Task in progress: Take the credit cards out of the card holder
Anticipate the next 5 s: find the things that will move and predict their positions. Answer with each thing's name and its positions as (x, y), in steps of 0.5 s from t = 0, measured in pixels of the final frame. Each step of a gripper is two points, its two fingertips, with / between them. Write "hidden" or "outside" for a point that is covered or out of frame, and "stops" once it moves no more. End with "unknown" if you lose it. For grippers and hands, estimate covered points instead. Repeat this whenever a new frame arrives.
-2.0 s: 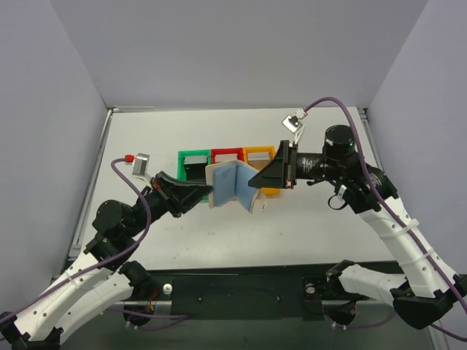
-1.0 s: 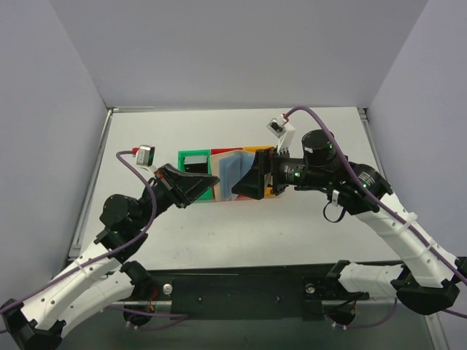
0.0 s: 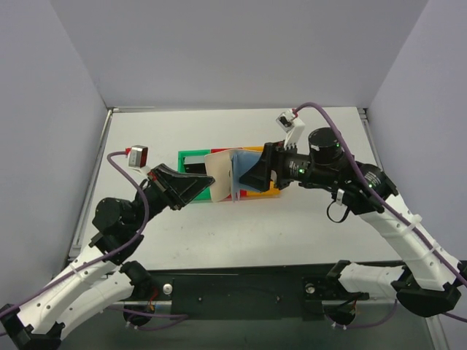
robot's left gripper: (212, 176)/(212, 176) (214, 175)/(214, 175) (211, 176)/(211, 176) (211, 176)/(211, 176) (211, 176)/(211, 176) (217, 176)/(216, 178) (222, 180)/(221, 183) (217, 179)/(217, 180) (218, 179)/(218, 181) (216, 179)/(215, 182) (210, 180)/(210, 183)
robot's right gripper: (240, 180)/(253, 175) (236, 185)/(248, 178) (236, 184)/(243, 179) (240, 184)/(243, 180) (241, 182)/(242, 180) (242, 181)/(244, 180) (247, 186)/(249, 185) stops

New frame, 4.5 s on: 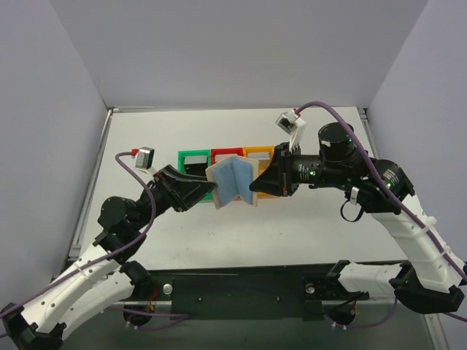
beige card holder with blue sleeves: (233, 182) (233, 182) (233, 182) (234, 182) (236, 184) (239, 189) (240, 188) (242, 185) (243, 178) (246, 177) (249, 187)
robot's left gripper: (216, 179)/(216, 182) (210, 180)/(210, 183) (210, 181)/(211, 182) (211, 181)/(211, 182) (216, 180)/(217, 181) (218, 179)/(219, 180) (218, 179)/(218, 179) (214, 180)/(214, 180) (220, 171)/(220, 171) (222, 170)/(222, 170) (224, 180)/(224, 180)
robot's right gripper: (250, 186)/(252, 185) (250, 186)/(252, 185) (251, 187)/(253, 186) (252, 188)/(254, 187) (250, 190)/(252, 189) (256, 199)/(257, 197) (260, 201)/(261, 199) (263, 206)/(267, 195) (252, 199)/(261, 185) (256, 179)/(274, 172) (257, 177)/(275, 171)

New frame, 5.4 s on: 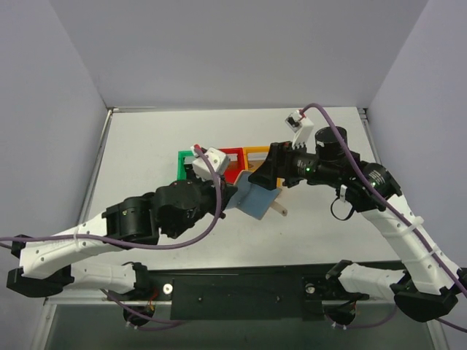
beige card holder with blue sleeves: (252, 194) (248, 194) (255, 201) (249, 201) (250, 201) (251, 202) stops
robot's left gripper: (233, 186)/(233, 186) (221, 185)/(221, 185) (228, 189)/(228, 189) (222, 190)/(222, 190) (212, 186)/(217, 193) (222, 185)/(227, 192) (211, 182)/(215, 188) (211, 182)/(215, 190) (228, 192)/(231, 198) (230, 192)/(233, 202) (237, 195)/(238, 197)
robot's right gripper: (250, 178)/(268, 172) (250, 189)/(262, 176) (250, 192)/(255, 182) (251, 191)/(252, 189) (251, 193)/(251, 191) (251, 194)/(251, 193) (253, 197)/(254, 195) stops

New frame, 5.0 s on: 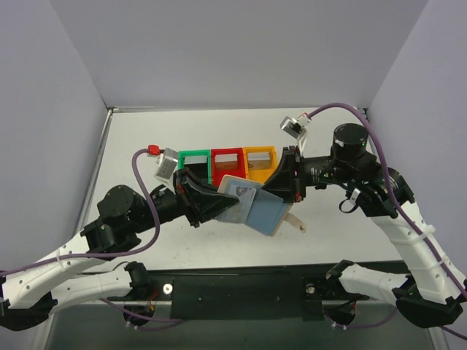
beige card holder with blue sleeves: (253, 205) (234, 195) (238, 191) (238, 190) (236, 192) (236, 189) (235, 187) (233, 184) (232, 183) (230, 184) (229, 186)
silver VIP credit card: (240, 202) (221, 197) (226, 192) (227, 191) (225, 193) (224, 192) (224, 190) (222, 187) (220, 186) stops
robot's left gripper: (237, 195)/(238, 197) (220, 188)/(221, 190) (223, 185)/(225, 187) (227, 184)/(228, 185) (223, 185)/(224, 186) (222, 183)/(223, 184) (221, 181)/(222, 182) (219, 178)/(220, 179) (218, 176)/(219, 177) stops
robot's right gripper: (254, 197)/(254, 196) (255, 192)/(261, 182) (264, 197)/(267, 184) (243, 194)/(246, 187) (238, 190)/(242, 182) (235, 186)/(239, 179) (233, 186)/(236, 180) (231, 187)/(234, 182) (229, 185)/(231, 181) (229, 184)/(229, 182) (228, 185)/(229, 184)

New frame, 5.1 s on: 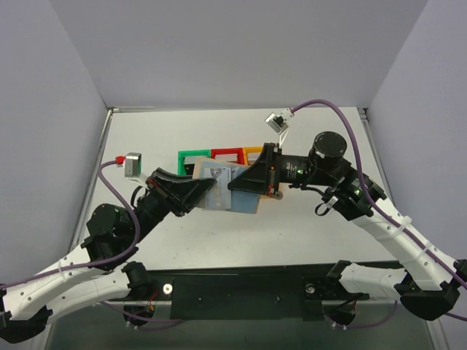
beige card holder with blue sleeves: (228, 186) (221, 187) (221, 187) (220, 188) (217, 186) (218, 186) stops
robot's left gripper: (213, 175)/(214, 177) (207, 177)/(207, 177) (207, 177)/(207, 178) (206, 178)/(206, 178) (201, 176)/(202, 177) (204, 177)/(205, 178) (207, 176)/(207, 177) (204, 176)/(205, 177) (207, 176)/(208, 177) stops

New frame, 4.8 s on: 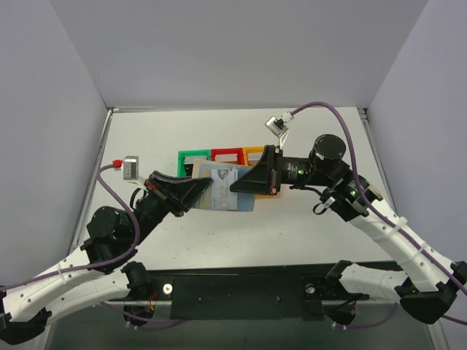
beige card holder with blue sleeves: (225, 186) (214, 186) (204, 188) (204, 193) (217, 214) (217, 223) (207, 228) (201, 231) stops
silver VIP credit card: (224, 189) (232, 188) (248, 183) (261, 186) (262, 191) (261, 194) (262, 198) (257, 205) (253, 221) (251, 231) (252, 232)
robot's left gripper: (210, 176)/(210, 176) (200, 177)/(201, 177) (189, 179)/(190, 180) (194, 183)/(195, 184) (214, 213)/(215, 213) (208, 214)/(209, 214) (193, 218)/(201, 212) (198, 209)/(208, 204) (226, 208)/(230, 214) (233, 208)/(235, 215) (237, 215)/(239, 223)
robot's right gripper: (230, 186)/(231, 186) (238, 185)/(238, 185) (253, 180)/(254, 179) (264, 185)/(266, 184) (264, 190)/(266, 189) (264, 194)/(265, 193) (264, 198)/(266, 197) (261, 201)/(262, 200) (255, 223)/(255, 221) (253, 230)/(254, 228) (252, 230)/(253, 228)

